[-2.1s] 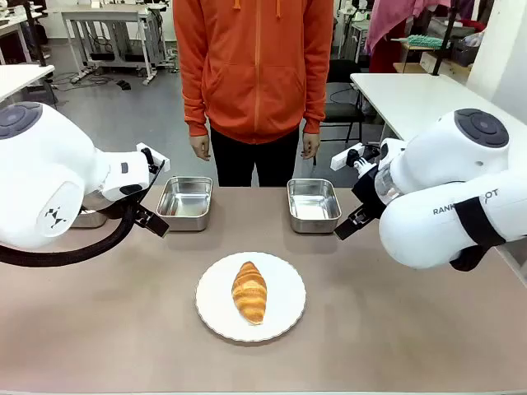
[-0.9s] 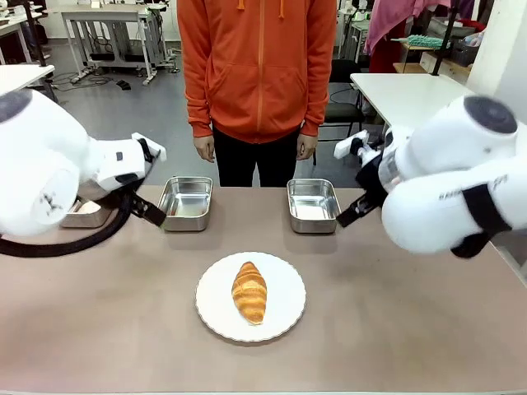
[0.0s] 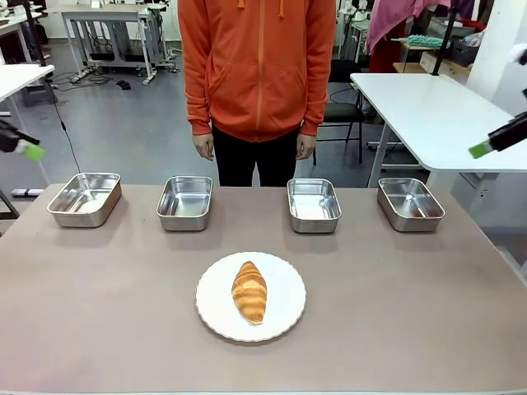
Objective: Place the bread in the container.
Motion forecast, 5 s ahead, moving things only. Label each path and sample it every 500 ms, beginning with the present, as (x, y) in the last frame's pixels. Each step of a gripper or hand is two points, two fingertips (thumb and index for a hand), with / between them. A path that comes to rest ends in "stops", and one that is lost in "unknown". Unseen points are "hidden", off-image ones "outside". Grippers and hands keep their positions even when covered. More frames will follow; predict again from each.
robot's left gripper: (49, 159)/(45, 148) (38, 166)/(37, 152) (31, 155)/(29, 140) (12, 125)/(14, 109) (10, 109)/(10, 96) (11, 112)/(10, 101) stops
robot's right gripper: (487, 141)/(468, 153) (492, 143)/(475, 156) (500, 136)/(482, 149) (514, 116)/(498, 127) (519, 104)/(505, 113) (520, 107)/(506, 114) stops

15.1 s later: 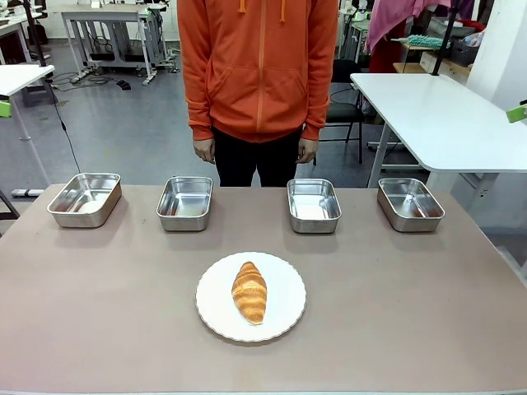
hand on the left: (212, 157)/(213, 163) (213, 157)/(214, 163) (214, 159)/(215, 165) (214, 159)/(214, 165) (214, 156)/(215, 162) (213, 156)/(213, 161) (213, 156)/(214, 162) (215, 156)/(215, 162) (221, 156)/(221, 162) (226, 157)/(226, 163) (231, 157)/(231, 163)
hand on the right: (300, 156)/(296, 162) (302, 152)/(294, 157) (302, 154)/(297, 160) (301, 157)/(299, 165) (299, 157)/(297, 165) (298, 156)/(296, 163) (299, 156)/(296, 163) (309, 157)/(307, 164) (358, 163)/(361, 169) (378, 166)/(386, 172) (380, 168)/(391, 174)

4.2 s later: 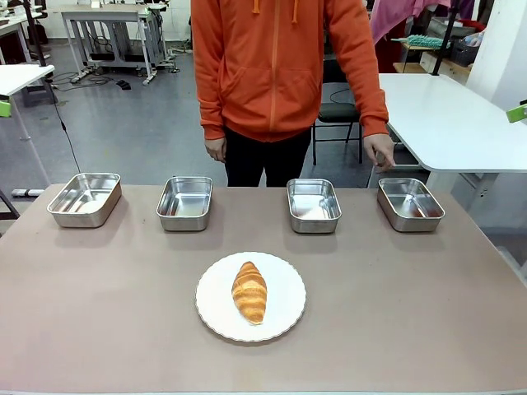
hand on the left: (224, 156)/(224, 162) (228, 157)/(228, 163) (232, 157)/(232, 164) (236, 158)/(236, 165) (219, 158)/(220, 164) (209, 159)/(210, 164) (211, 160)/(213, 165) (216, 159)/(217, 165) stops
hand on the right: (377, 165)/(383, 170) (379, 167)/(388, 173) (380, 168)/(393, 175) (382, 170)/(398, 178) (377, 168)/(398, 178) (374, 167)/(398, 178) (375, 167)/(398, 178) (376, 168)/(399, 178) (377, 168)/(398, 178) outside outside
robot's right gripper: (522, 108)/(507, 116) (522, 108)/(507, 116) (522, 108)/(507, 116) (522, 108)/(507, 116) (522, 108)/(507, 116) (481, 107)/(455, 113) (394, 158)/(356, 159) (358, 191)/(318, 189) (356, 192)/(315, 190) (287, 246)/(243, 244) (264, 273)/(220, 273)

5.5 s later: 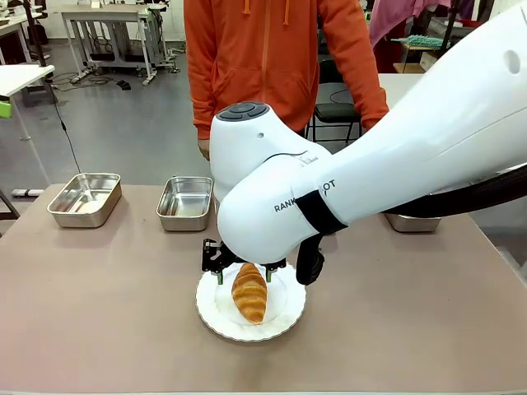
croissant: (249, 293) (249, 293) (249, 293) (249, 293) (252, 294) (252, 294) (255, 272) (324, 193) (386, 177) (391, 179) (408, 174)
robot's right gripper: (266, 280)/(222, 281) (274, 286)/(231, 287) (271, 285)/(229, 286) (267, 292)/(230, 292) (266, 291)/(235, 292) (266, 291)/(235, 292) (271, 266)/(239, 266) (336, 191)/(303, 192) (390, 178)/(361, 183) (390, 179)/(362, 183) (418, 169)/(392, 171)

